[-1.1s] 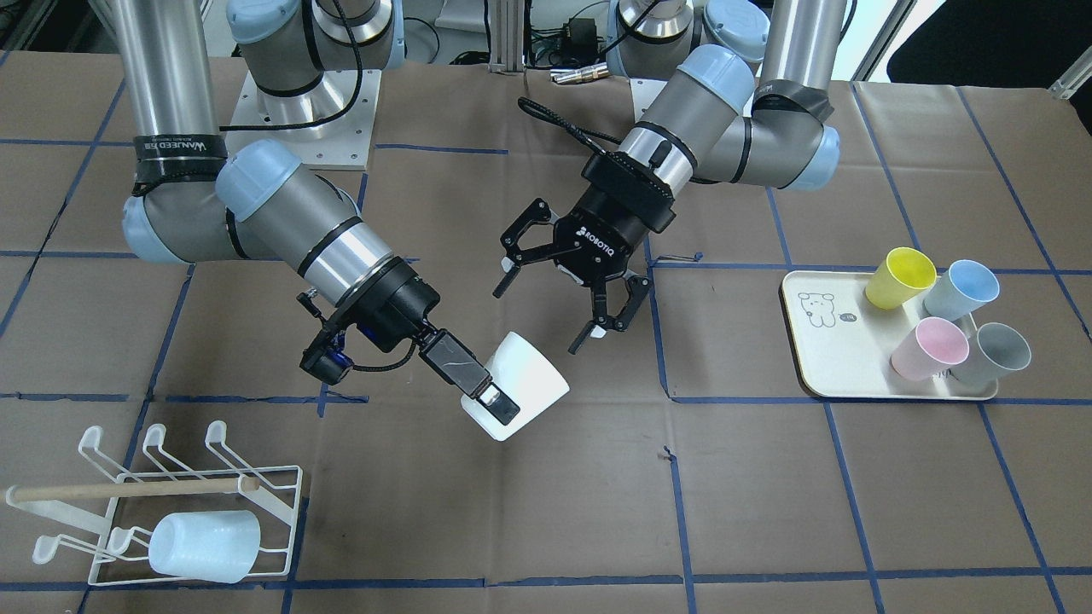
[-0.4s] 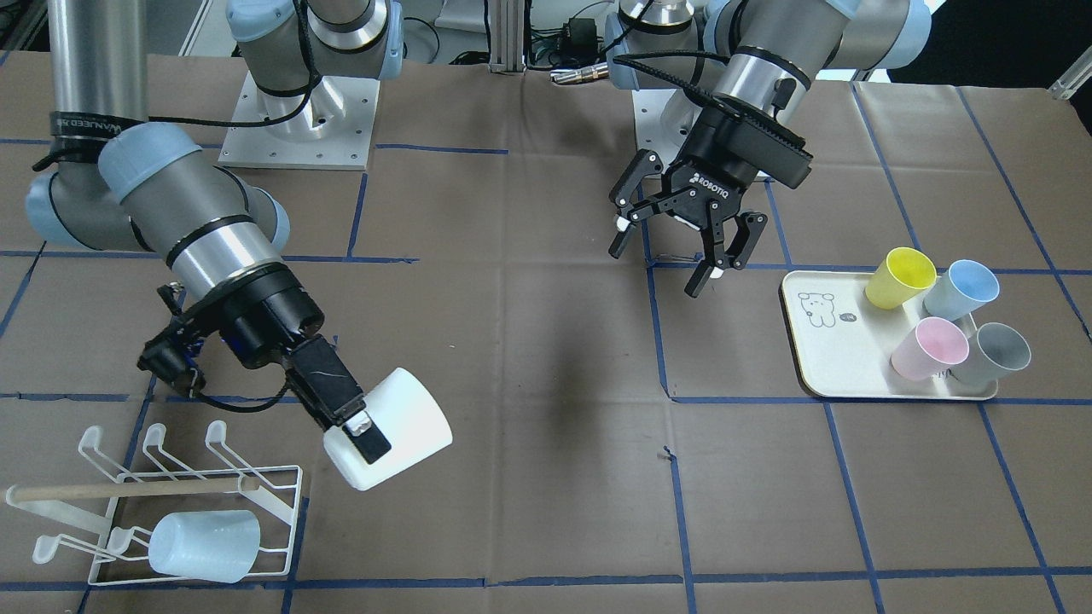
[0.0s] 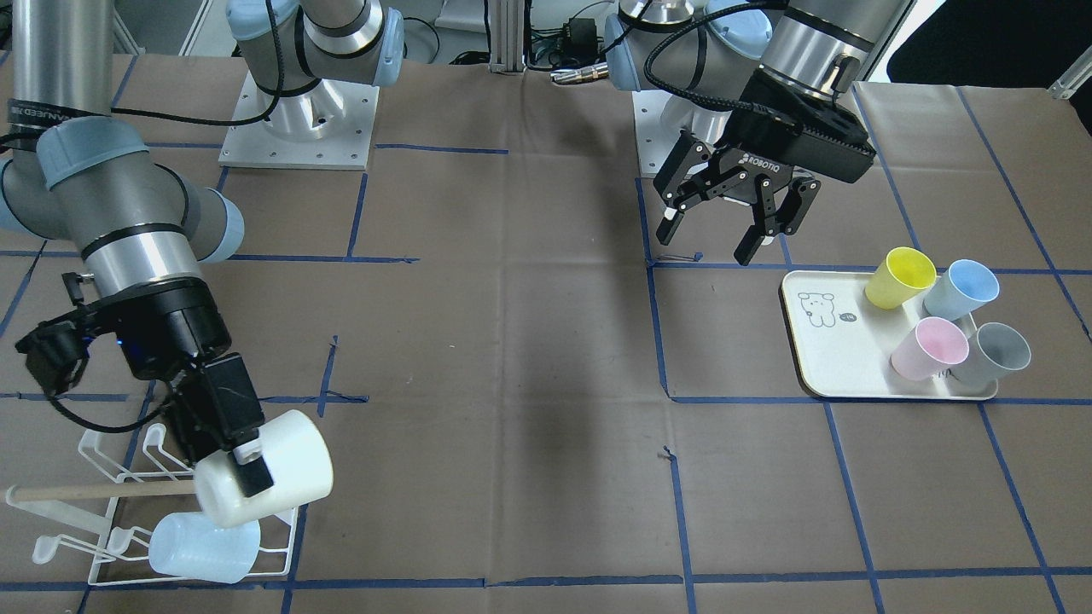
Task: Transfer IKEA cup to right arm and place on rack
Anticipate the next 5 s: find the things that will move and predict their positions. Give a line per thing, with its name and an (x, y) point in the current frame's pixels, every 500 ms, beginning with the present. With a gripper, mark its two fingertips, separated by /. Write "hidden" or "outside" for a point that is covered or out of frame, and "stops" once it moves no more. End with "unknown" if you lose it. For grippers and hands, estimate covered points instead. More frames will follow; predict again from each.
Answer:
white cup: (264, 467) (86, 497) (4, 513) (0, 522) (1, 531) (3, 539) (10, 543) (22, 544) (34, 545) (47, 550) (60, 555)
robot's left gripper: (734, 263)/(663, 244) (762, 230)/(681, 224) (761, 236)/(675, 230) (801, 249)/(717, 245) (793, 242)/(709, 238) (777, 244)/(692, 239) stops
robot's right gripper: (265, 486)/(243, 497) (89, 508)/(32, 521) outside outside outside outside outside (14, 563)/outside (38, 562)/outside (46, 555)/outside (18, 555)/outside

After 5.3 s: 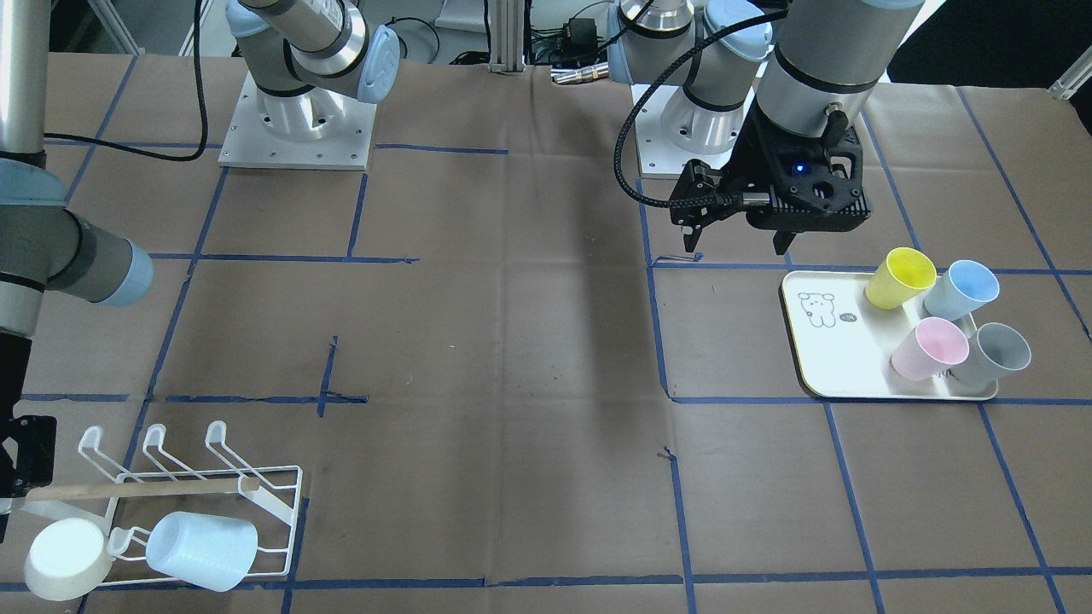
robot's right gripper: outside outside (6, 449)/outside (80, 371)/outside (234, 299)/(149, 311) (330, 243)/(252, 262) (353, 200)/(271, 208) (361, 204)/(281, 209) (343, 203)/(264, 206) stops

